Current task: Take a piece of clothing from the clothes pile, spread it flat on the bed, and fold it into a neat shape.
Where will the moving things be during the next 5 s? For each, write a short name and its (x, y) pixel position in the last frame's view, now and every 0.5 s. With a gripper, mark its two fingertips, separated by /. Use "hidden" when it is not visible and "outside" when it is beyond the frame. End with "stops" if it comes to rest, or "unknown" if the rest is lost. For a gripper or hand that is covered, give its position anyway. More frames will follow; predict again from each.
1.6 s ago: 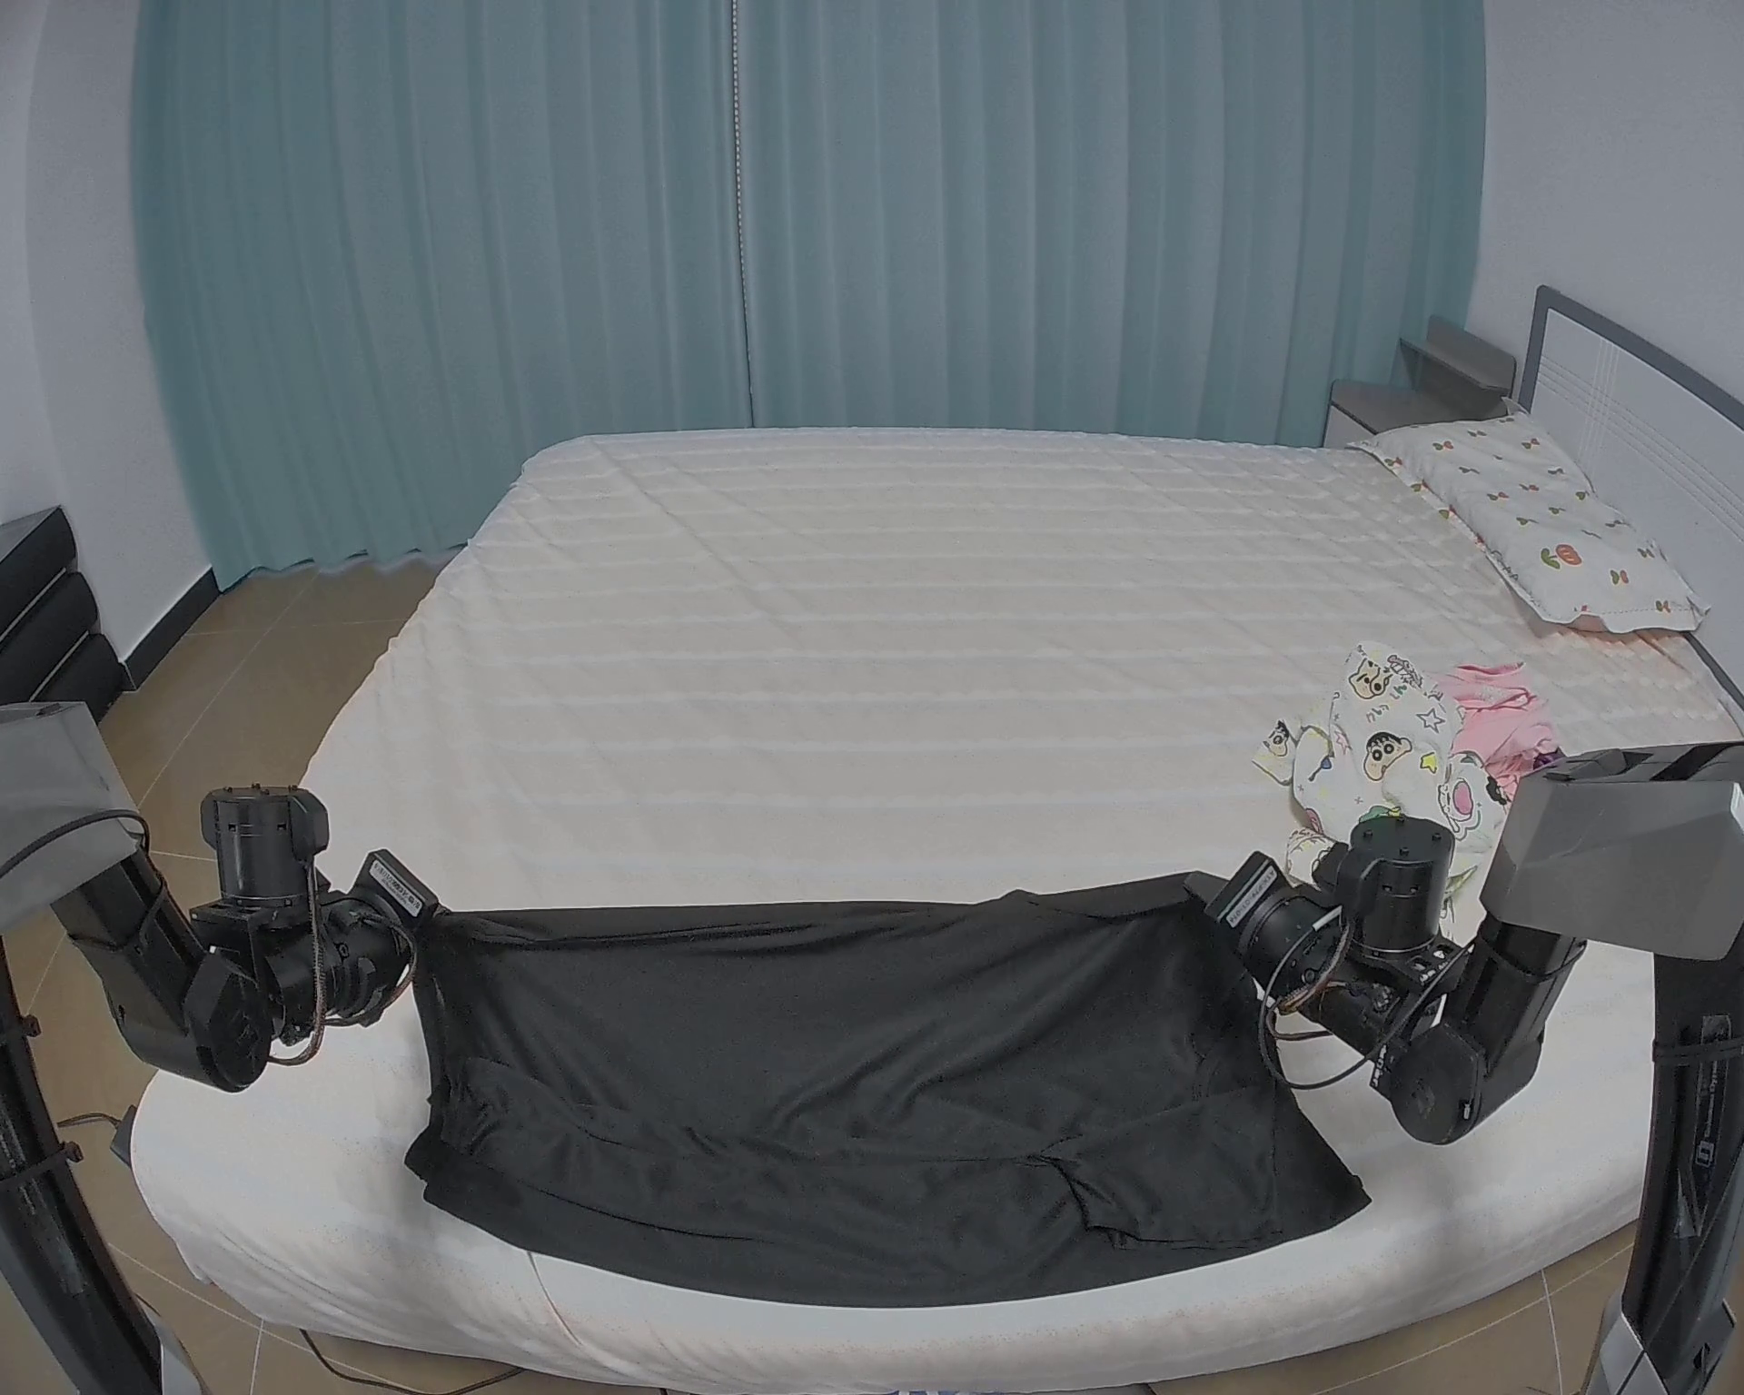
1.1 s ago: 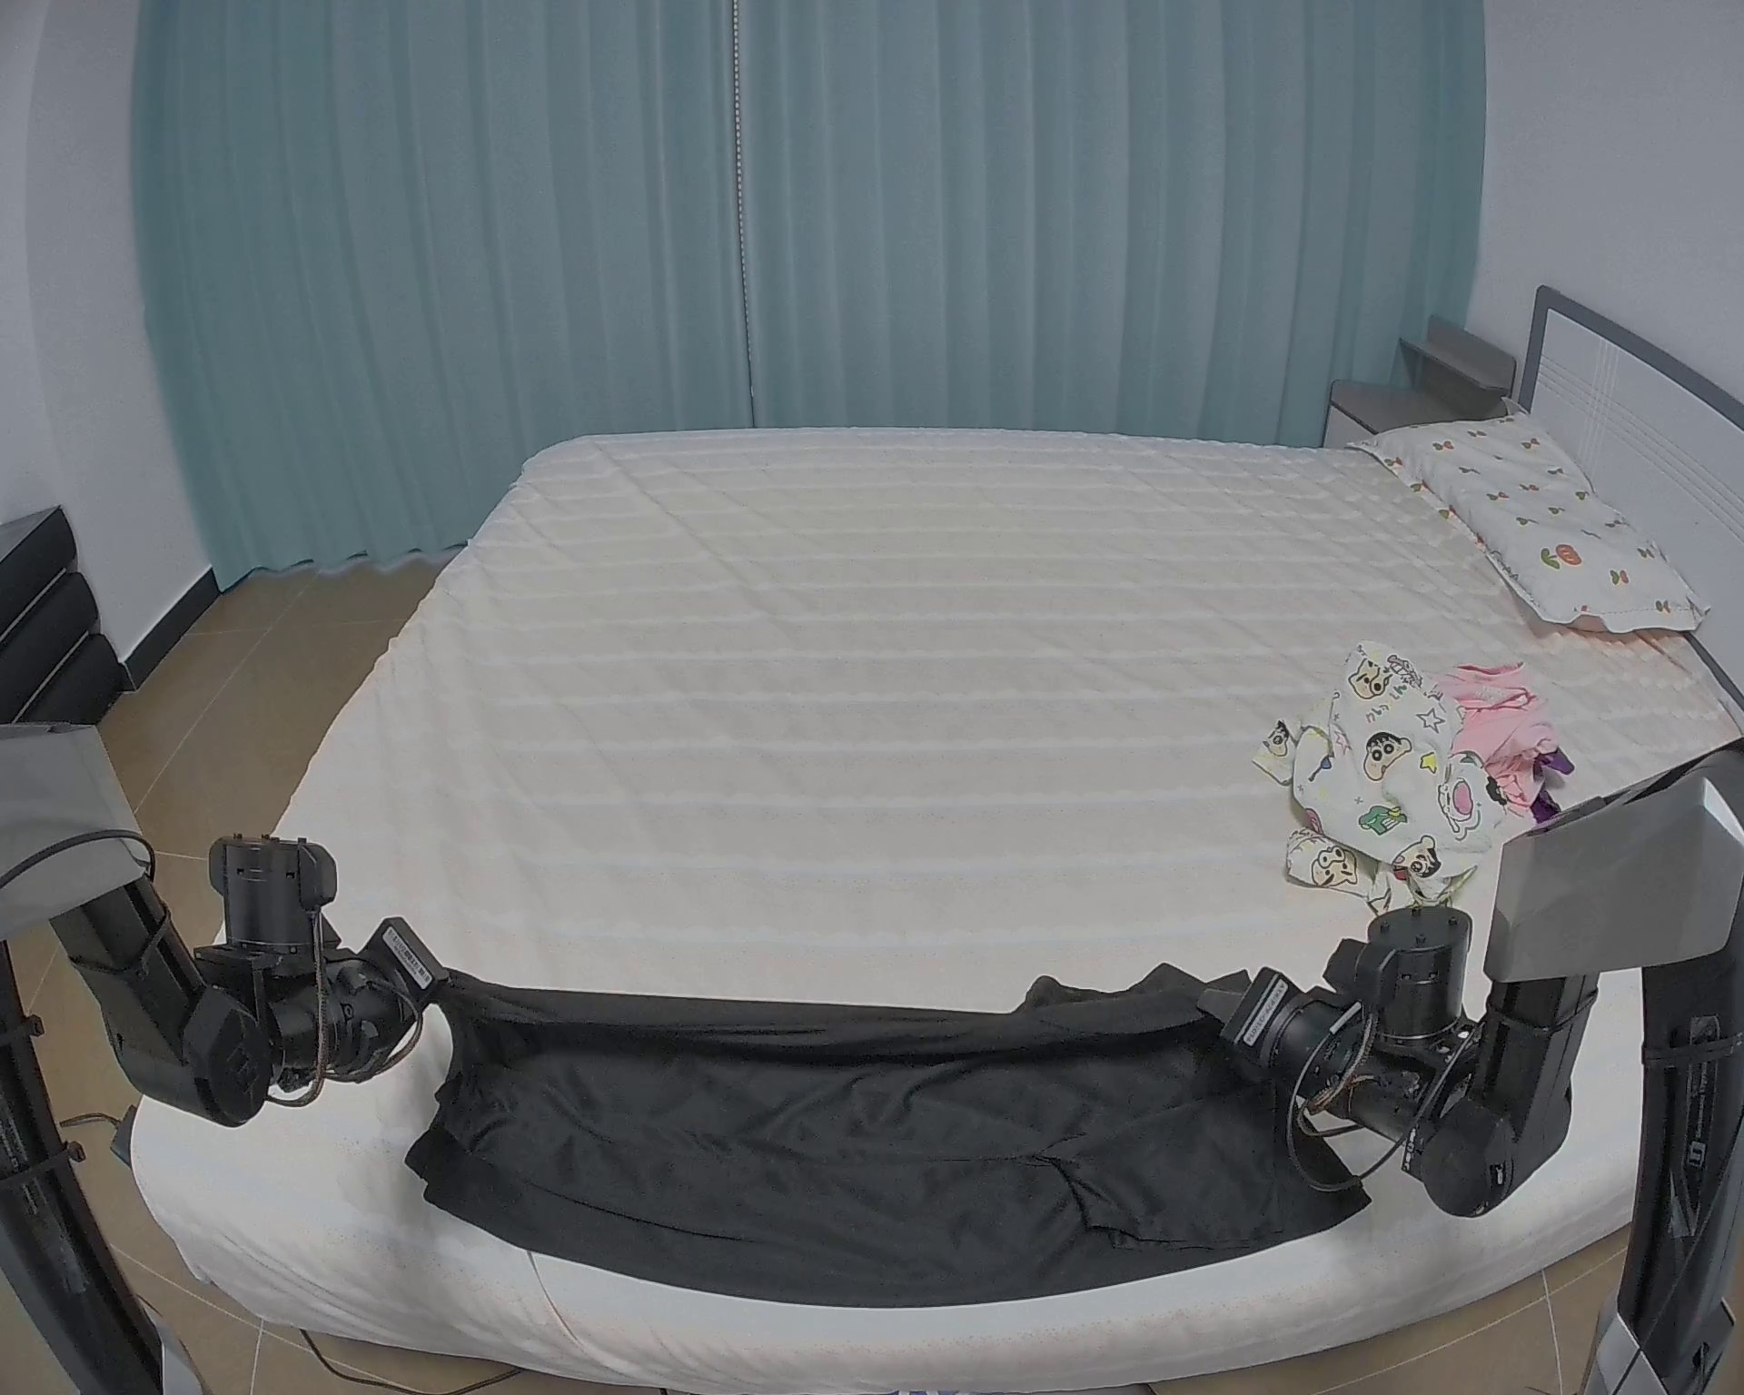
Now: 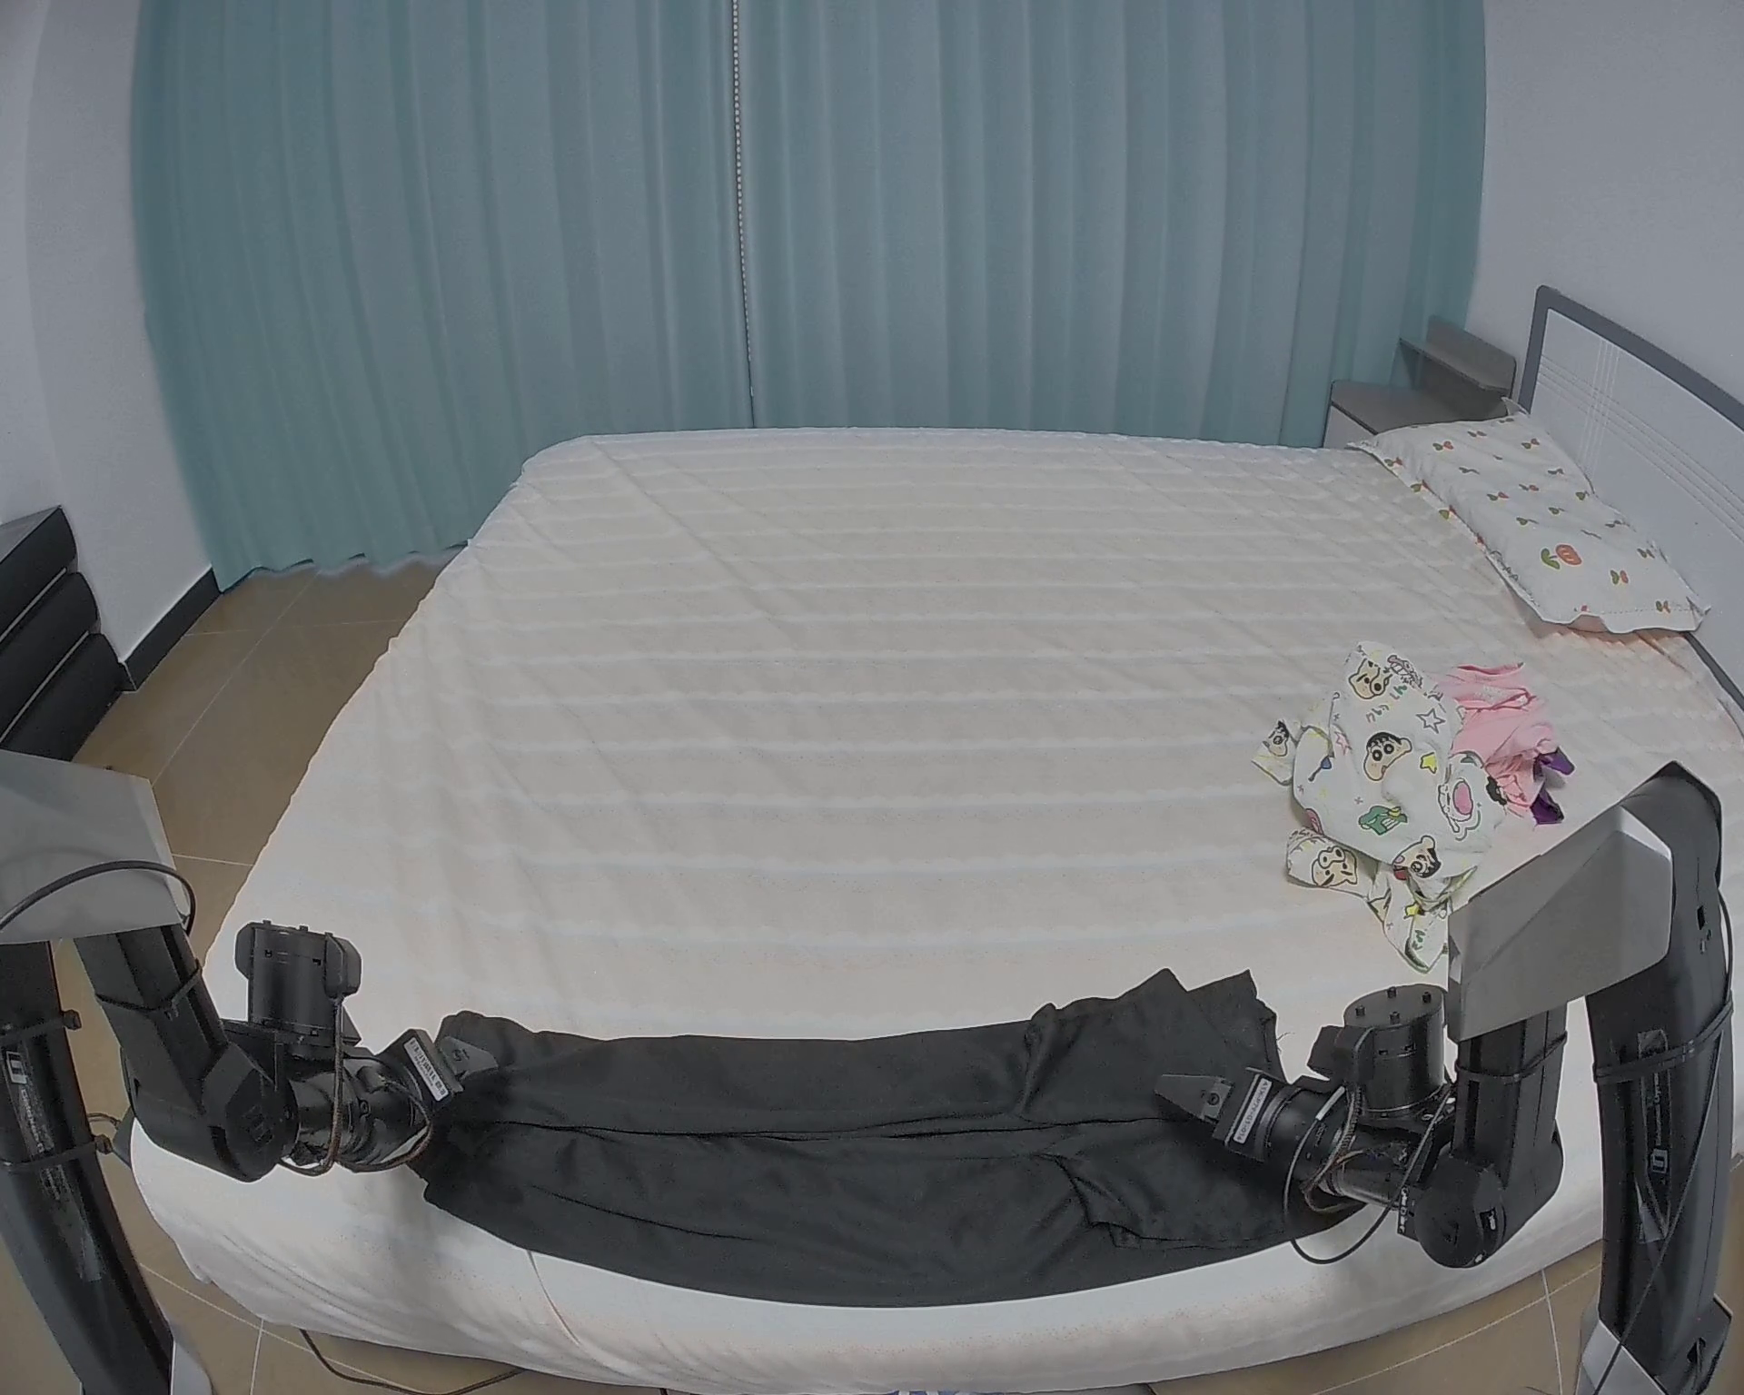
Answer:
robot's left gripper: (411, 1127)/(493, 1063) (390, 1140)/(470, 1084) (397, 1169)/(484, 1153) (419, 1165)/(472, 1156) (434, 1189)/(439, 1188) (395, 1219)/(400, 1218) (353, 1223)/(425, 1217) (348, 1166)/(425, 1115) (436, 1149)/(520, 1081) (450, 1174)/(539, 1110) (455, 1122)/(524, 1034)
robot's right gripper: (1168, 1072)/(1249, 1108) (1206, 1072)/(1284, 1119) (1206, 1097)/(1285, 1142) (1208, 1106)/(1288, 1151) stops

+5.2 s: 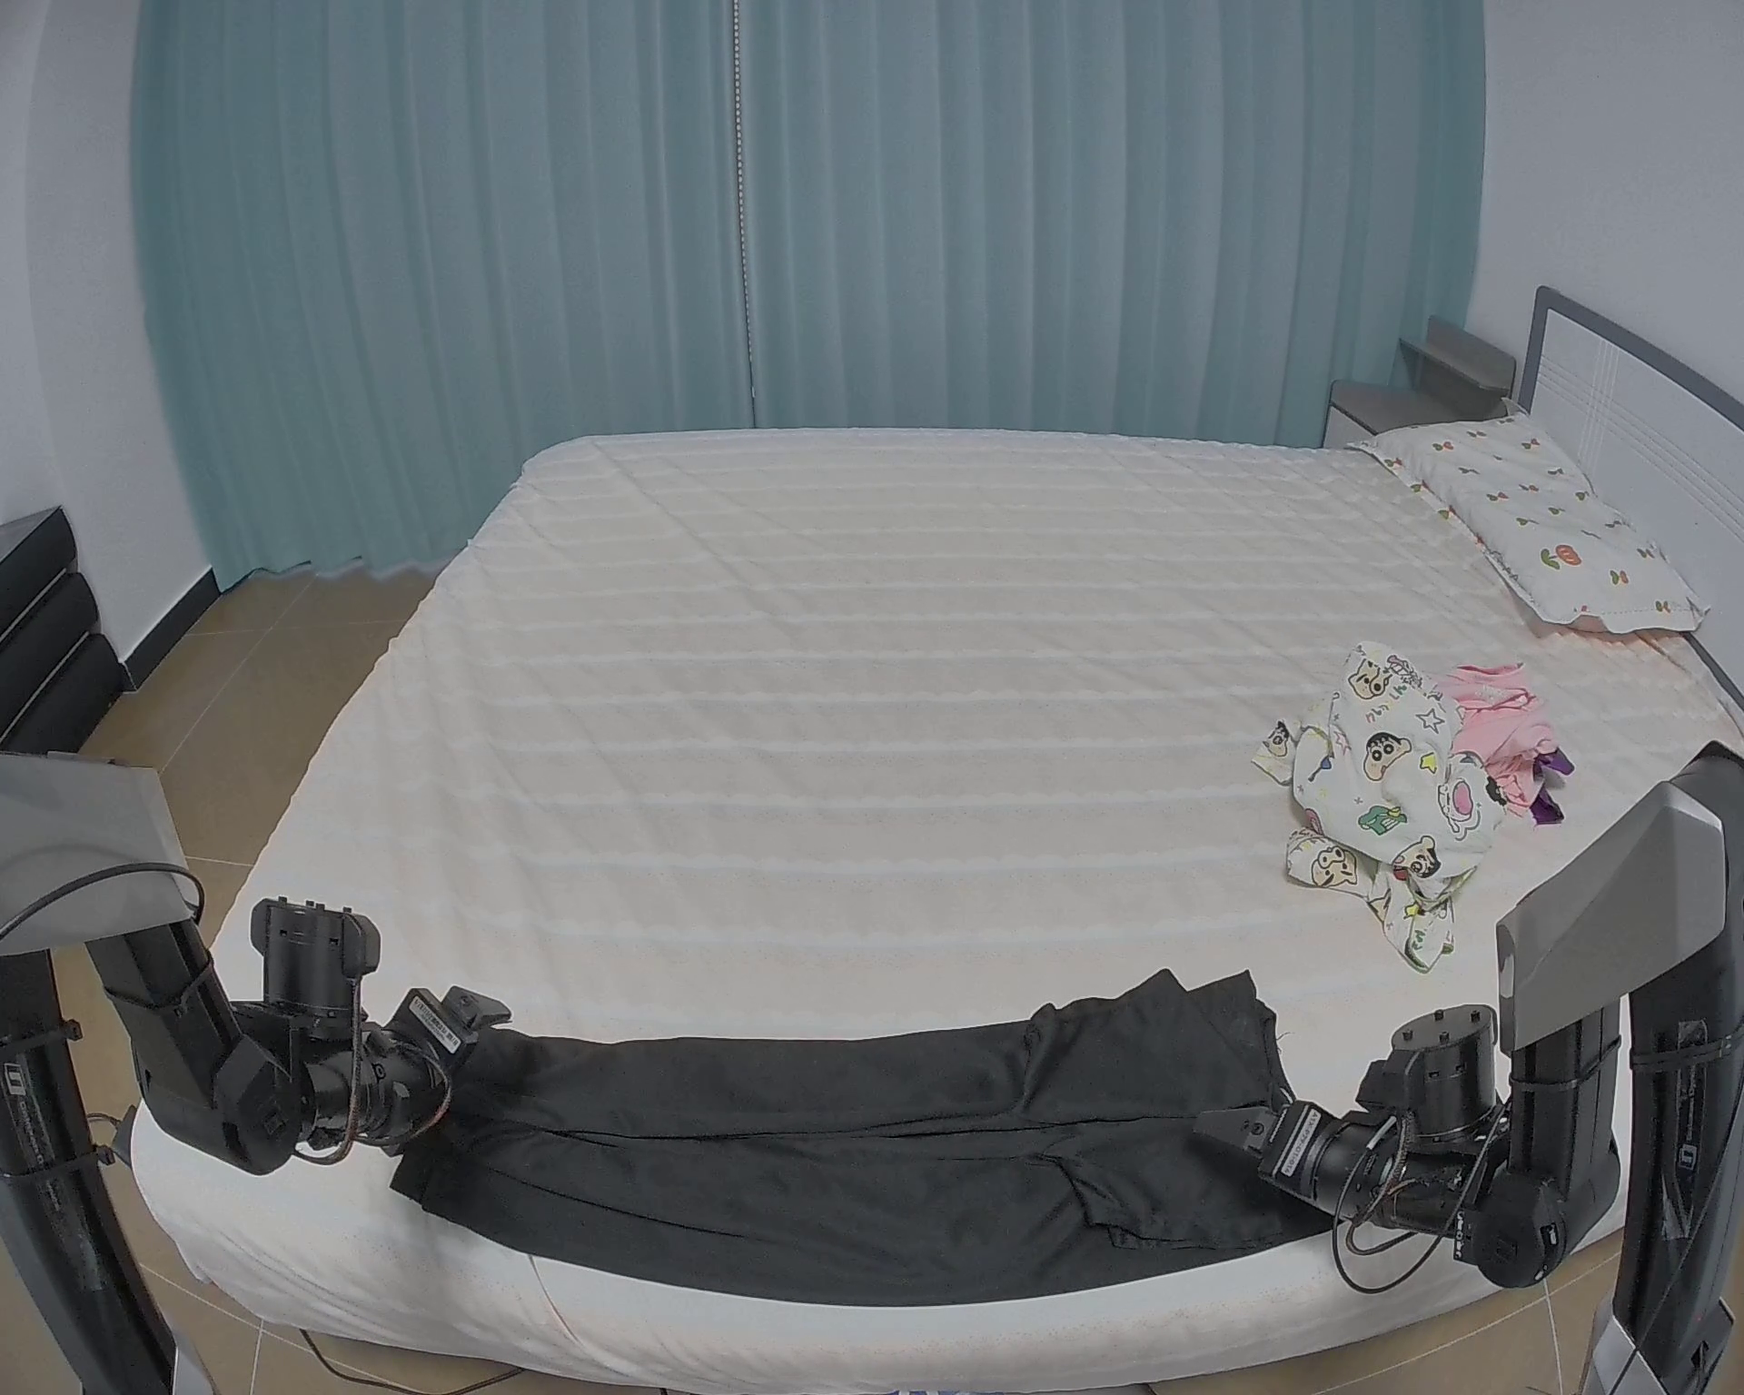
robot's left gripper: (436, 1105)/(498, 1013) (405, 1122)/(466, 1032) (414, 1119)/(470, 1024) (416, 1129)/(471, 1033) (407, 1170)/(472, 1085) (381, 1203)/(455, 1133) (388, 1210)/(469, 1146) (425, 1183)/(430, 1180) (395, 1210)/(401, 1208) (350, 1213)/(443, 1175) (330, 1160)/(419, 1121)
robot's right gripper: (1206, 1115)/(1286, 1160) (1215, 1110)/(1294, 1157) (1252, 1076)/(1321, 1130) (1232, 1107)/(1308, 1142) (1260, 1122)/(1335, 1160) stops

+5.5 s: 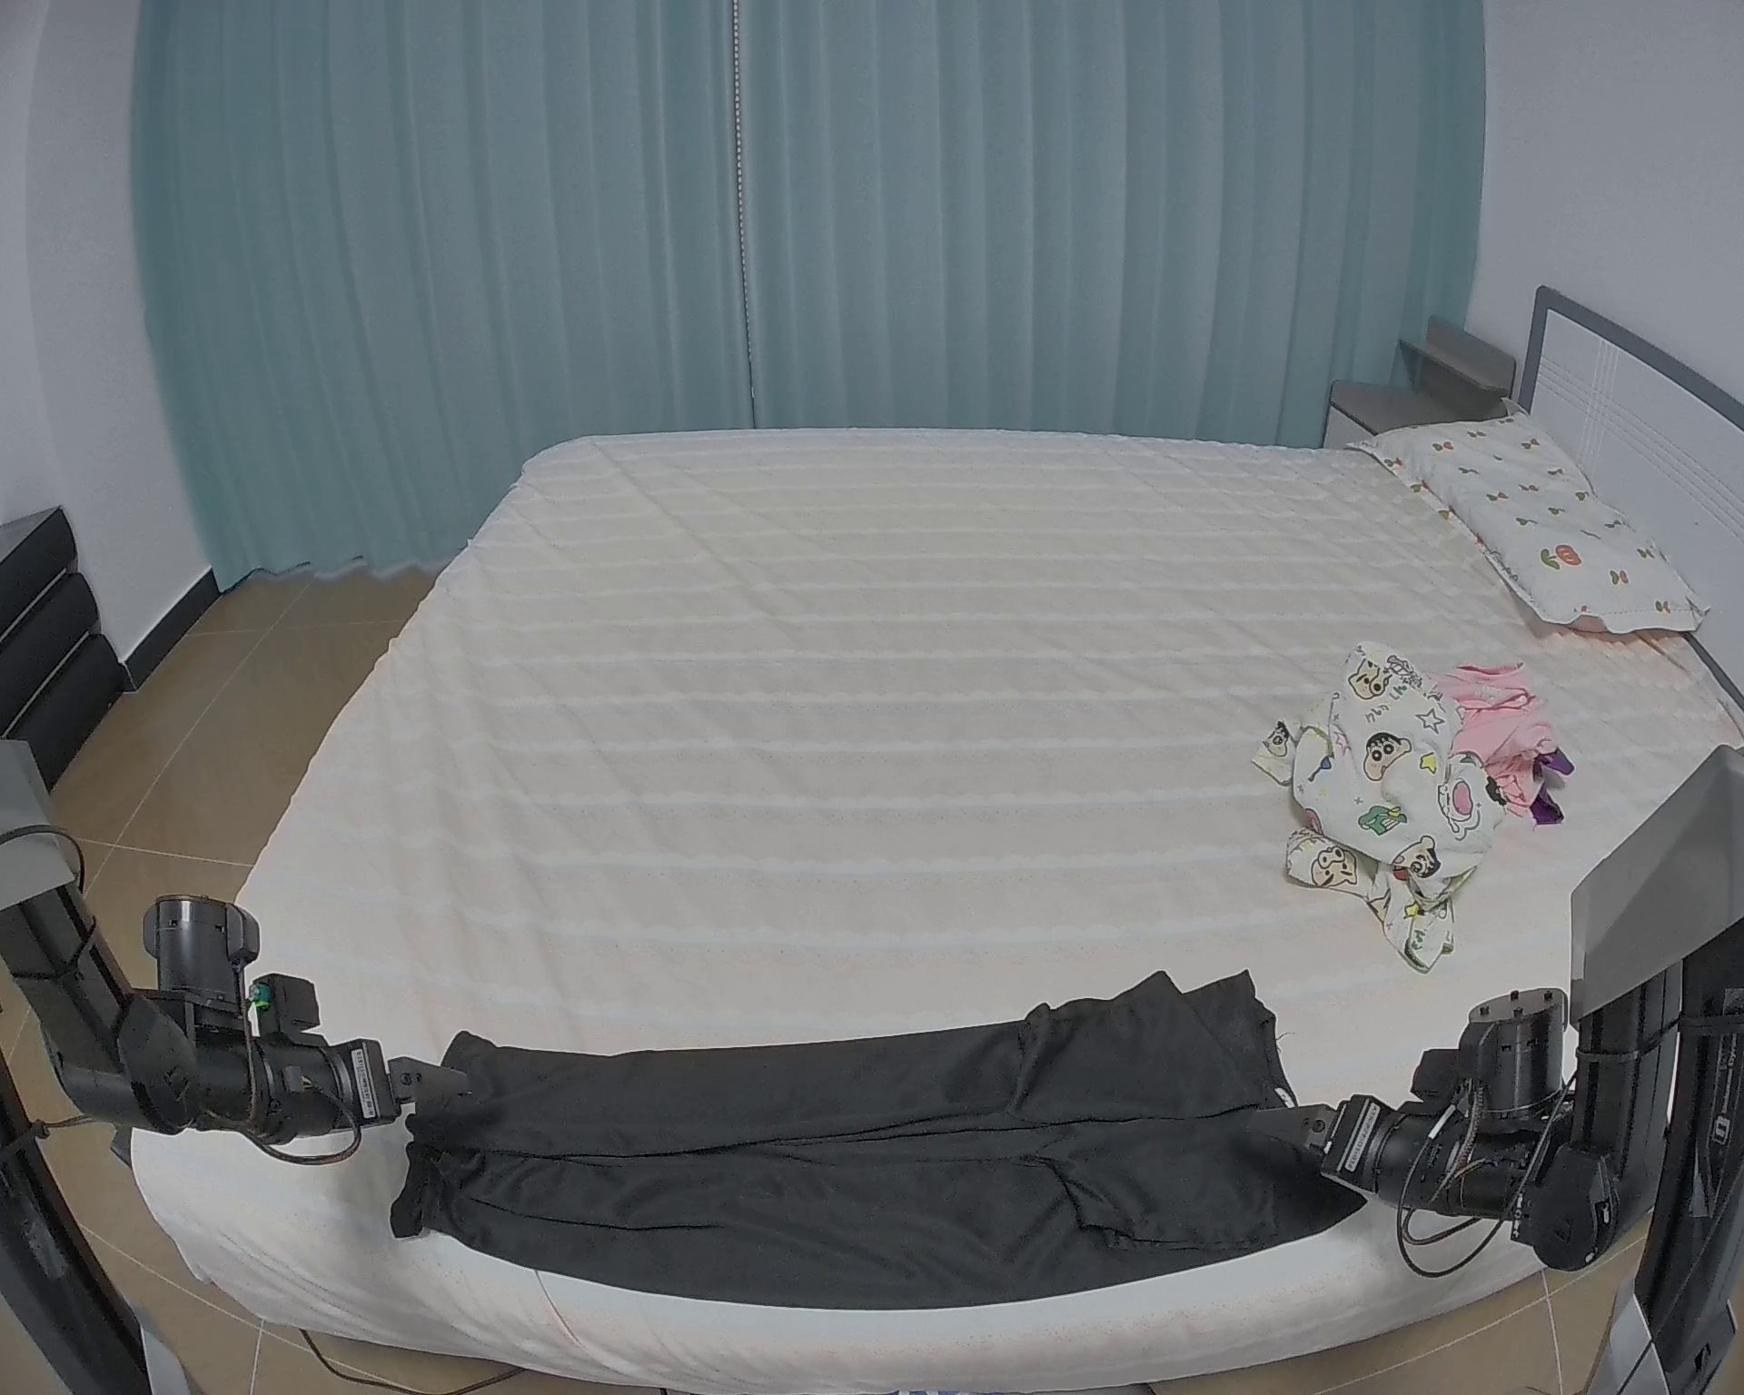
black garment: (877, 1153) (877, 1153) (877, 1153) (877, 1153) (871, 1122) (867, 1097) (865, 1093) (838, 1096) (780, 1097) (721, 1098) (697, 1100)
robot's left gripper: (381, 1101)/(468, 1083) (424, 1133)/(516, 1125) (467, 1128)/(474, 1128) (466, 1132)/(473, 1131) (471, 1118)/(478, 1117) (497, 1063)/(505, 1061) (528, 1048)/(536, 1046) (575, 1033)/(584, 1030) (674, 1007)/(684, 1003) (748, 994)/(758, 989) (763, 1023)/(879, 956)

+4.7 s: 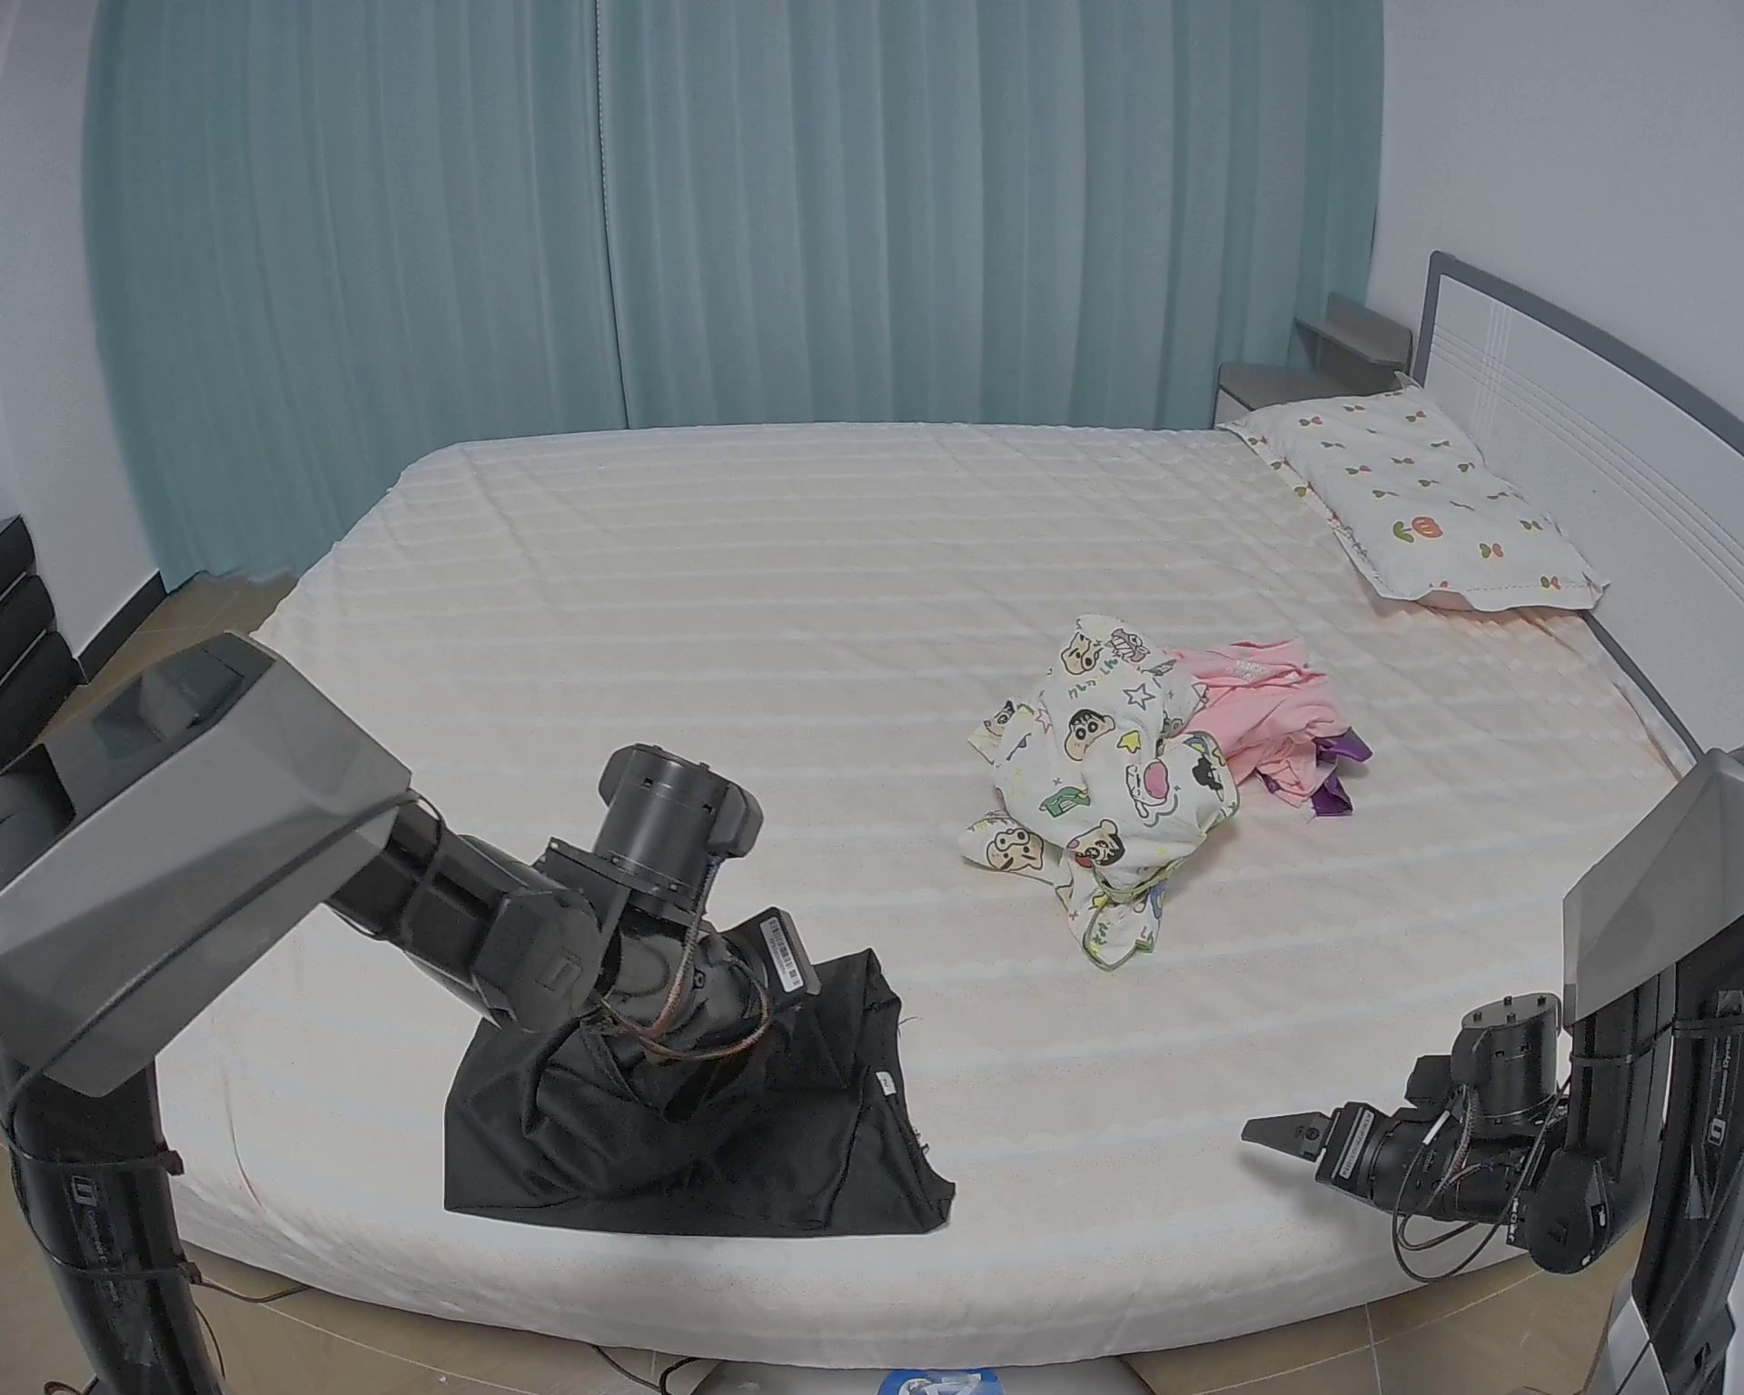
black garment: (698, 1098) (696, 1101) (698, 1103) (748, 1106) (858, 1112) (972, 1121) (999, 1157) (1000, 1166) (992, 1137) (986, 1113) (985, 1111)
robot's left gripper: (781, 1006)/(799, 997) (758, 1012)/(874, 937) (599, 984)/(687, 883) (519, 1001)/(575, 887) (518, 1038)/(571, 924) (518, 1051)/(571, 939) (519, 1064)/(572, 952) (520, 1074)/(574, 964) stops
robot's right gripper: (1251, 1124)/(1327, 1163) (1250, 1129)/(1327, 1167) (1248, 1129)/(1325, 1167) (1211, 1087)/(1291, 1120) (1128, 1011)/(1210, 1039) (1054, 988)/(1140, 1010) (955, 1044)/(1047, 1052) (908, 1097)/(1002, 1093) (894, 1118)/(990, 1106) (870, 1078)/(968, 1073) (975, 1064)/(981, 1065)

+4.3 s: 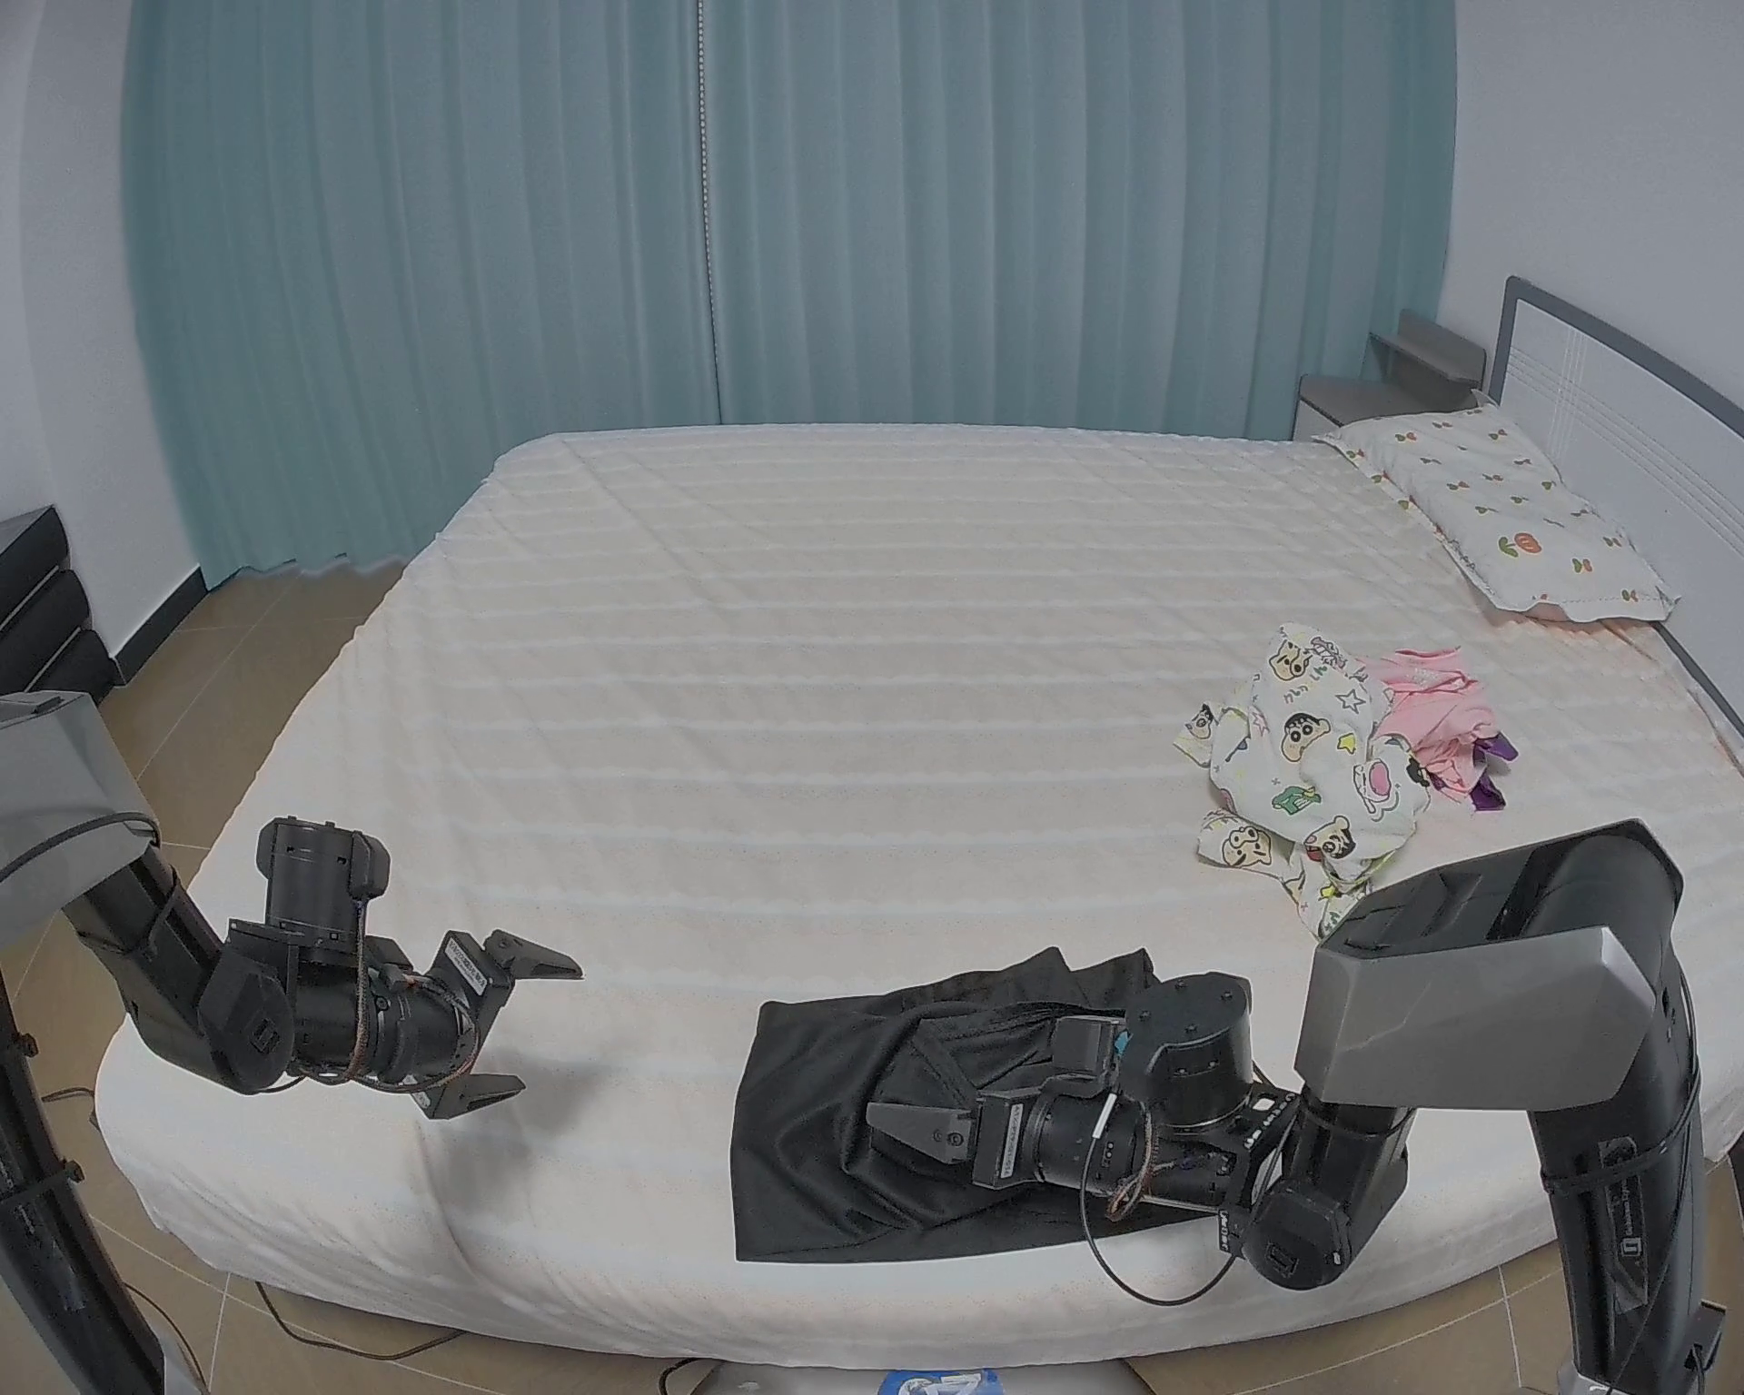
robot's right gripper: (874, 1095)/(971, 1085) (914, 1059)/(975, 1059) (1020, 1058)/(1025, 1058) (1166, 1065)/(1171, 1066) (1240, 1108)/(1244, 1109) (1174, 1060)/(1248, 1073) (1054, 966)/(1131, 981) (1039, 932)/(1118, 953) (1053, 966)/(1133, 987) (1108, 945)/(1112, 947) (1154, 911)/(1157, 914)

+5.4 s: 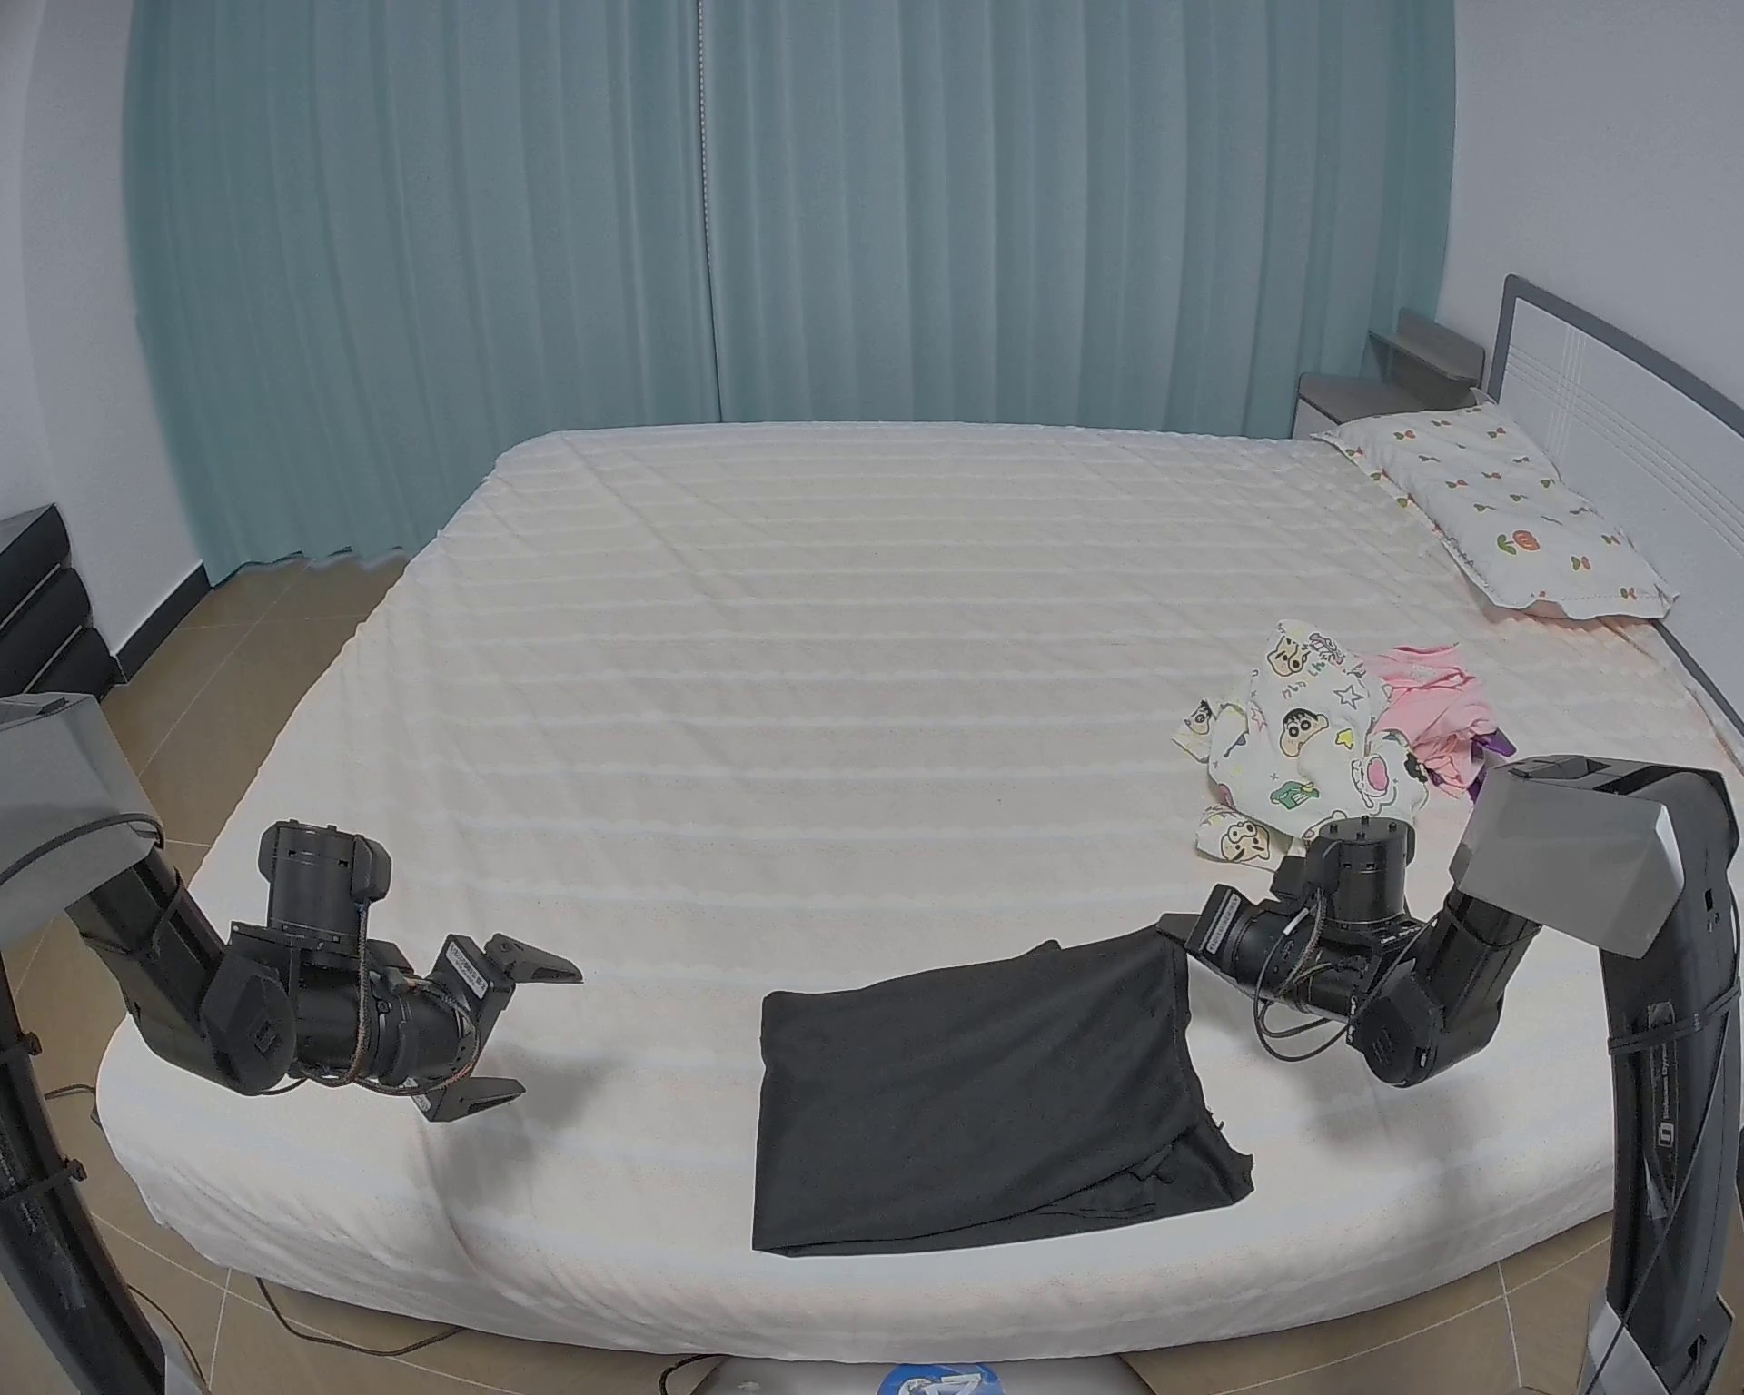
robot's right gripper: (1168, 914)/(1172, 917) (1146, 900)/(1210, 947) (1152, 1042)/(1219, 1058) (1128, 1084)/(1200, 1091) (1167, 1094)/(1172, 1094) (1199, 1107)/(1204, 1107) (1193, 1100)/(1245, 1105) (1164, 998)/(1230, 1021) (1112, 937)/(1175, 967) (1157, 934)/(1160, 937) (1167, 925)/(1171, 928)

